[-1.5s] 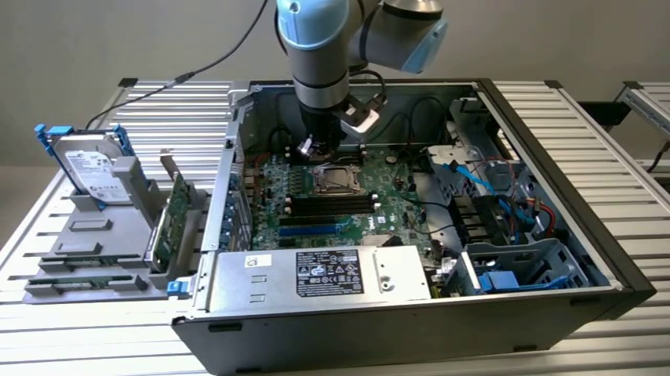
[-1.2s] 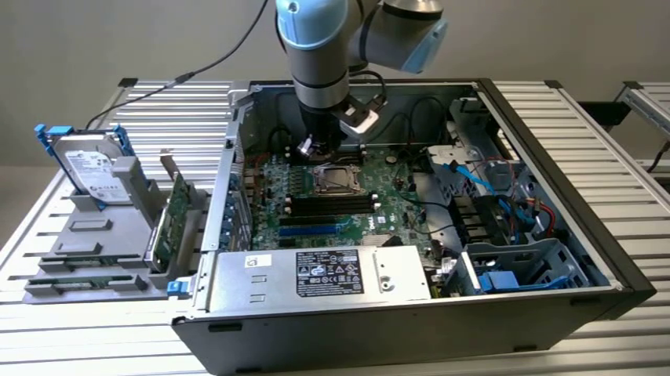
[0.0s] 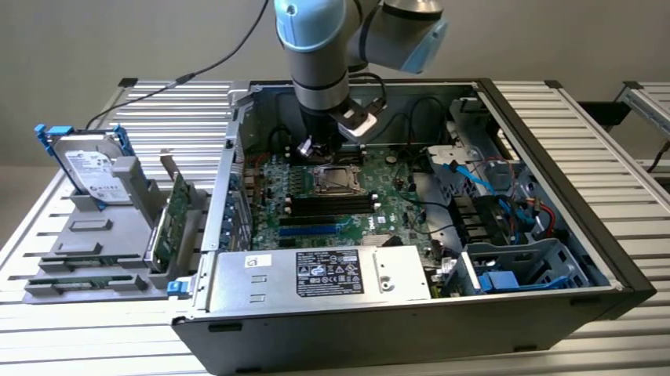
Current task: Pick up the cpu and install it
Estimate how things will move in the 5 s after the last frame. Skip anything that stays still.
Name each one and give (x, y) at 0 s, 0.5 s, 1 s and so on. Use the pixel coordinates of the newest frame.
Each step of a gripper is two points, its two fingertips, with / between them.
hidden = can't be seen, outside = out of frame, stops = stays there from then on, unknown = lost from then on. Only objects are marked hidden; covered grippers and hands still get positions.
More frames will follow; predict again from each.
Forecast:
gripper: (333, 161)/(333, 160) (333, 161)/(334, 161) (333, 157)/(333, 157) (333, 157)/(333, 157) (332, 156)/(333, 156) (331, 150)/(331, 150) (329, 142)/(329, 141) (323, 141)/(324, 141) (314, 143)/(314, 143) (312, 146)/(312, 146) (312, 149)/(313, 149)

